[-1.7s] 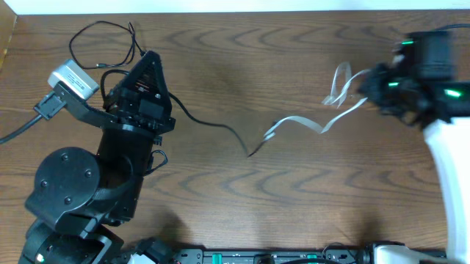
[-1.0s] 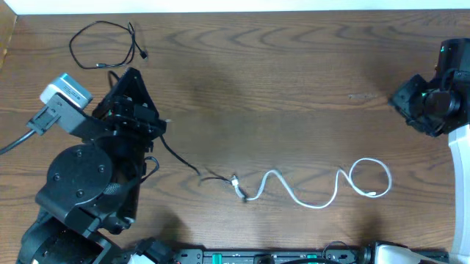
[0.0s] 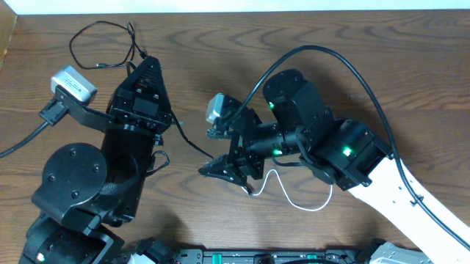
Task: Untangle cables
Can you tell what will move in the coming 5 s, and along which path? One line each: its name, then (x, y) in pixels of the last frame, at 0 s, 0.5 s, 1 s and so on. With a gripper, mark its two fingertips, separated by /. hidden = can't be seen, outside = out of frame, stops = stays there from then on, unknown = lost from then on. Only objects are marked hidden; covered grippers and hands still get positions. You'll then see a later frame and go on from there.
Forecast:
long black cable: (181, 137) (213, 123) (246, 108) (278, 94) (256, 98) (234, 101) (228, 122) (223, 139) (220, 140) (217, 141) (215, 140)
white cable: (323, 185) (321, 178) (319, 171) (317, 164) (323, 161) (329, 158) stops
robot's left gripper: (152, 61)/(152, 60) (154, 69)/(156, 67) (146, 106)/(170, 85) (163, 122)/(189, 105) (164, 128)/(190, 111) (168, 110)/(194, 92) (172, 104)/(201, 86) (209, 114)/(212, 82) (211, 110)/(208, 82) (204, 100)/(200, 79) (202, 94)/(201, 85)
robot's right gripper: (200, 169)/(207, 138) (195, 139)/(195, 139) (231, 62)/(231, 62) (268, 15)/(268, 15) (298, 40)/(298, 40) (252, 82)/(252, 82) (231, 112)/(231, 112) (224, 110)/(224, 110) (219, 117)/(219, 117) (218, 122)/(218, 122) (218, 123)/(218, 123)

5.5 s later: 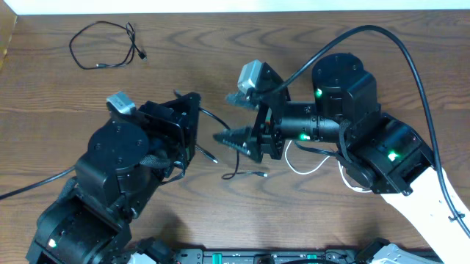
long black cable: (209, 137) (182, 131) (162, 112) (134, 117) (90, 100) (73, 105) (62, 117) (65, 118) (71, 116) (70, 112) (67, 104)
robot's left gripper: (195, 97)/(195, 95) (171, 91)/(172, 90) (160, 62)/(161, 61) (107, 71)/(108, 70) (40, 55)/(41, 54) (3, 66)/(3, 65) outside (9, 135)/(29, 107) (39, 166)/(54, 137) (46, 144)/(47, 142) (35, 122)/(38, 112)
robot's right gripper: (215, 135)/(229, 100) (244, 115)/(277, 87) (274, 107)/(315, 93) (333, 99)/(375, 104) (336, 115)/(376, 124) (334, 119)/(373, 127) (334, 119)/(373, 127) (330, 119)/(369, 128) (330, 122)/(369, 131) stops

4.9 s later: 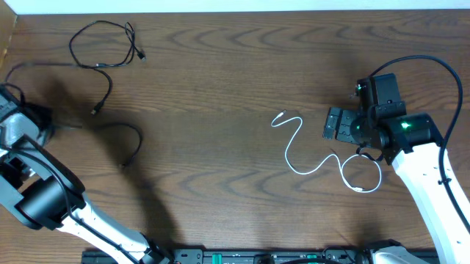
long black cable: (68, 104) (66, 103) (66, 103) (66, 103) (66, 103) (69, 102) (69, 100) (64, 96) (64, 94) stops
robot's left gripper: (40, 123)/(41, 122) (45, 146)/(56, 117) (82, 142)/(99, 113) (118, 144)/(133, 123) (123, 135)/(134, 118) (132, 125)/(133, 122) (134, 97)/(134, 95) (115, 90)/(116, 89) (112, 95)/(125, 70) (119, 96)/(137, 70) (224, 141)/(254, 132)
robot's right gripper: (327, 123)/(366, 132) (326, 123)/(364, 131) (322, 123)/(360, 132) (322, 123)/(360, 132) (322, 123)/(360, 131) (322, 123)/(359, 131) (322, 123)/(360, 132) (322, 123)/(360, 132) (322, 123)/(360, 132) (328, 120)/(366, 129) (372, 121)/(406, 144)

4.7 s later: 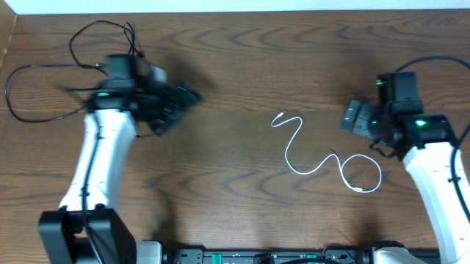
white cable: (329, 158) (329, 158) (329, 158) (329, 158) (321, 152) (283, 126) (200, 112) (98, 133) (53, 155) (41, 160) (42, 158)
robot's left gripper: (177, 116)/(200, 96) (254, 157)/(286, 147) (285, 147)/(319, 153) (318, 159)/(341, 180) (325, 168)/(328, 171) (327, 133)/(329, 133) (196, 67)/(198, 67) (45, 84)/(46, 83) (3, 139)/(4, 137) (13, 160)/(13, 156) (17, 167)/(16, 143)
robot's right gripper: (347, 116)/(386, 130) (372, 112)/(405, 134) (382, 116)/(414, 141) (375, 115)/(406, 140) (375, 116)/(405, 141) (374, 117)/(405, 142) (374, 116)/(405, 141) (373, 119)/(404, 144) stops

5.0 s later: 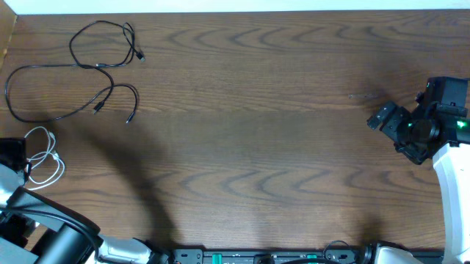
robot's left gripper: (17, 167)/(16, 143) (27, 103)/(26, 74) (190, 119)/(216, 105) (153, 159)/(192, 155) (119, 204)/(160, 199) stops
robot's right gripper: (371, 119)/(401, 144) (349, 118)/(379, 139) (305, 140)/(335, 146) (324, 147)/(362, 151) (341, 173)/(382, 176) (341, 173)/(382, 177) (341, 173)/(382, 177) (349, 171)/(392, 170) (342, 160)/(384, 153) (343, 154)/(384, 149) (357, 147)/(400, 147)

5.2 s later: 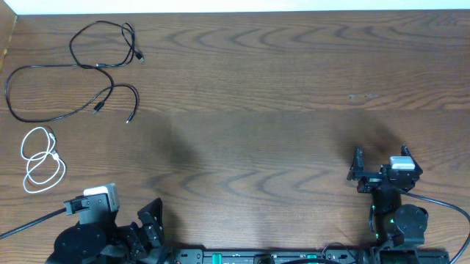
robot's left gripper: (118, 205)/(160, 201) (118, 205)/(160, 201) (118, 205)/(160, 201) (118, 205)/(160, 201) (118, 206)/(160, 201) (118, 205)/(160, 201) (118, 207)/(159, 202) (114, 204)/(156, 198) (121, 174)/(164, 175) (128, 153)/(171, 155) (127, 149)/(169, 150)

